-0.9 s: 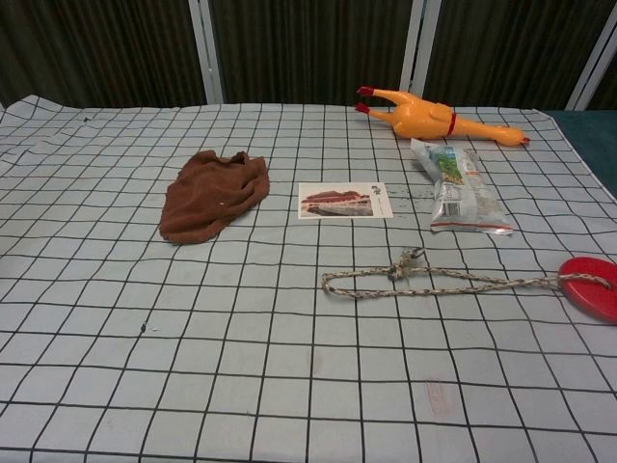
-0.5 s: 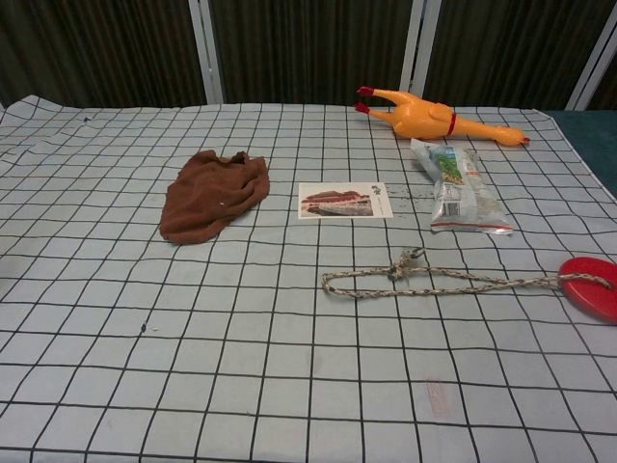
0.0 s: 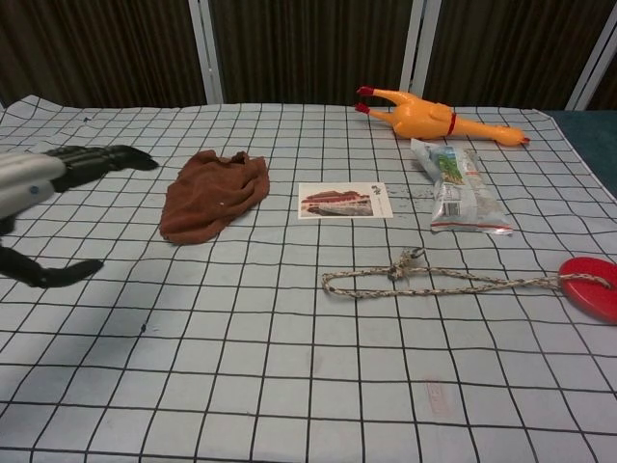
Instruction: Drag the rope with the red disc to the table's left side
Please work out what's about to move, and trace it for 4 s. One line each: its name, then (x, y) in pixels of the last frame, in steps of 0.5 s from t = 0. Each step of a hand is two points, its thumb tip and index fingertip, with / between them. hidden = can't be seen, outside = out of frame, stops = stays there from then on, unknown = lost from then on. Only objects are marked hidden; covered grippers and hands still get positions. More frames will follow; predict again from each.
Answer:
red disc: (600, 288) (600, 288) (600, 288) (598, 288) (567, 292) (420, 292) (123, 275) (14, 280) (14, 280)
knotted rope loop: (443, 281) (443, 281) (443, 281) (443, 287) (410, 295) (273, 256) (24, 252) hidden hidden
five-fingered robot hand: (100, 264)/(156, 166) (277, 319)/(342, 242) (300, 322)/(359, 260) (294, 317)/(323, 293) (273, 306)/(278, 297) (135, 220)/(140, 211) outside outside outside

